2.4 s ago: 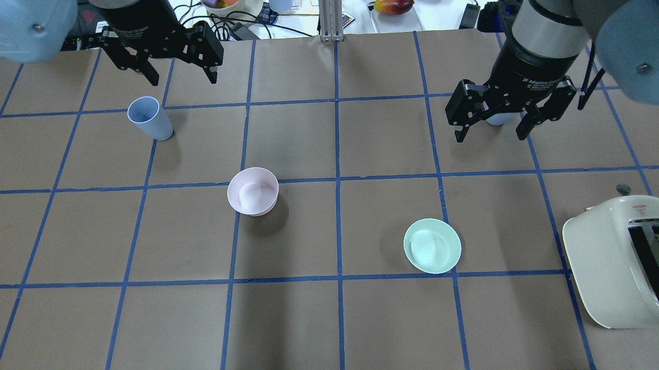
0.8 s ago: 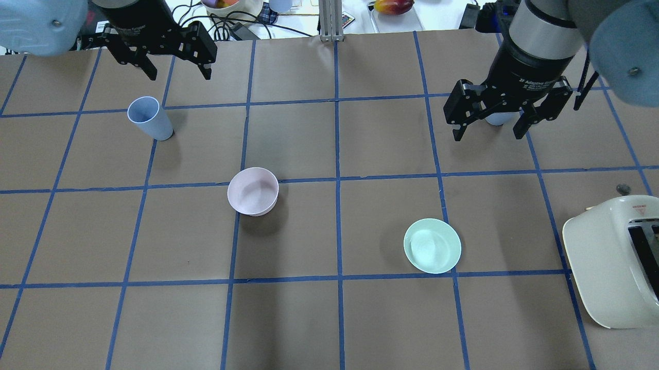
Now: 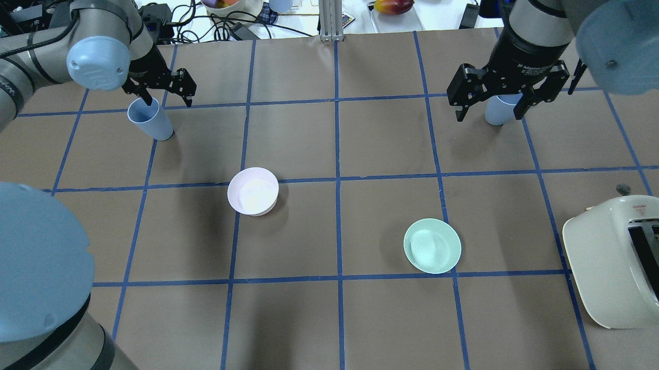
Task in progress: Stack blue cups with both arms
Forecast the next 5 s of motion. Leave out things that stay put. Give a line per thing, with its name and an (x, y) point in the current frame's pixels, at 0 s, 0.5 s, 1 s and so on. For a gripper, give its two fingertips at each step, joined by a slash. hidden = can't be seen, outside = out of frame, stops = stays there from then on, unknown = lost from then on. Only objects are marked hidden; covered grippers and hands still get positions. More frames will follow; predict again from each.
blue cup: (151, 118) (151, 118) (152, 119) (158, 115) (176, 106) (221, 101) (293, 100) (317, 87) (326, 83) (333, 87) (337, 87)
blue cup: (506, 102) (506, 102) (506, 102) (506, 102) (506, 102) (506, 102) (506, 102) (506, 103) (507, 99) (486, 93) (480, 91)
robot's left gripper: (153, 102)/(189, 103) (155, 110)/(188, 112) (162, 114)/(175, 115) (163, 110)/(165, 110) (194, 98)/(196, 98) (266, 91)/(268, 91) (311, 90)/(312, 89) (330, 74)/(331, 73) (341, 73)/(343, 72) (344, 78)/(346, 77) (342, 81)/(348, 79)
robot's right gripper: (460, 118)/(513, 117) (474, 105)/(524, 105) (493, 77)/(534, 71) (499, 62)/(536, 56) (504, 78)/(538, 72) (504, 92)/(537, 86) (505, 102)/(530, 97) (517, 102)/(520, 101) (520, 95)/(521, 94) (499, 91)/(501, 91) (493, 91)/(495, 91)

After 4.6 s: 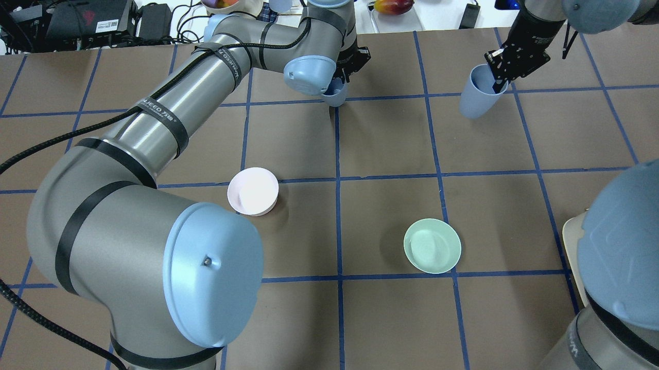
blue cup: (482, 91) (479, 91) (476, 87) (439, 68) (397, 58) (355, 55) (344, 55) (343, 58) (342, 59) (341, 61) (340, 69)
robot's left gripper: (344, 78)/(346, 78) (340, 81)/(351, 77) (314, 60)/(348, 49) (240, 53)/(286, 44) (190, 88)/(242, 81) (176, 101)/(225, 97) (172, 88)/(223, 86) stops
robot's right gripper: (497, 91)/(498, 91) (493, 91)/(495, 91) (491, 88)/(493, 88) (457, 70)/(459, 70) (408, 59)/(410, 59) (373, 60)/(374, 60) (360, 60)/(362, 61) (358, 63)/(360, 64) stops

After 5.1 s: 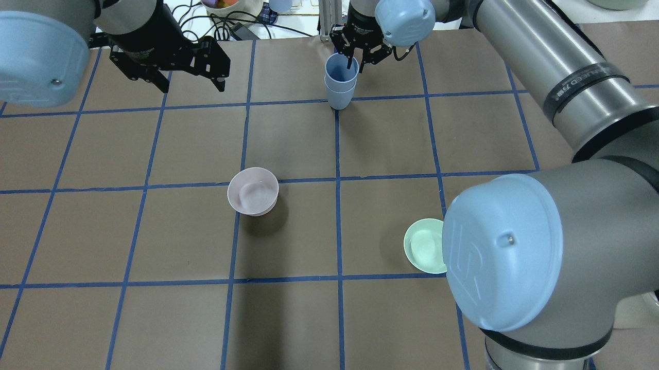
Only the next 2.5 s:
robot's right gripper: (354, 67)/(358, 69) (342, 58)/(373, 68) (366, 55)/(407, 60) (419, 77)/(465, 78) (439, 111)/(491, 112) (442, 116)/(495, 117)

